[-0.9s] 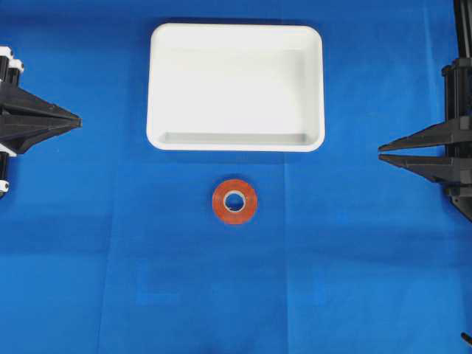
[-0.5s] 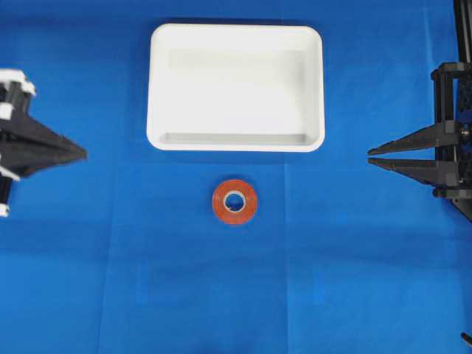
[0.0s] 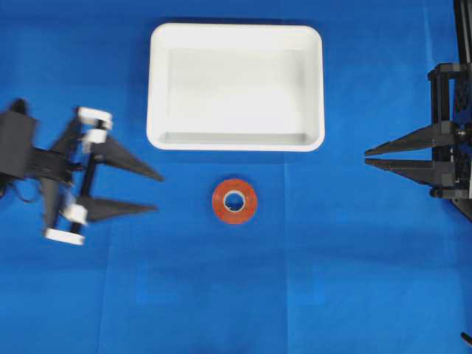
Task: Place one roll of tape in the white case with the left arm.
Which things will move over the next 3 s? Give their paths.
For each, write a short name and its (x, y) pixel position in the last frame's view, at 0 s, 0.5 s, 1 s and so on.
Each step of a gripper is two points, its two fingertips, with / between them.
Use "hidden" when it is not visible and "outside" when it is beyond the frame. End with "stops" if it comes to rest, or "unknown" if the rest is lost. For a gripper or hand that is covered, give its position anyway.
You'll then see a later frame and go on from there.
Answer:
orange tape roll: (235, 201) (235, 201) (235, 201) (235, 201) (234, 186) (233, 145) (232, 104)
left gripper: (164, 179)/(158, 209) (214, 197)/(208, 235) (237, 203)/(233, 242) (237, 202)/(236, 233) (234, 190)/(233, 209) (234, 149)/(235, 167) (233, 107)/(237, 124)
right gripper: (364, 153)/(364, 161) (361, 155)/(361, 162) (359, 156)/(359, 164) (358, 157)/(358, 164) (357, 158)/(357, 165) (356, 159)/(356, 166) (354, 160)/(354, 168)

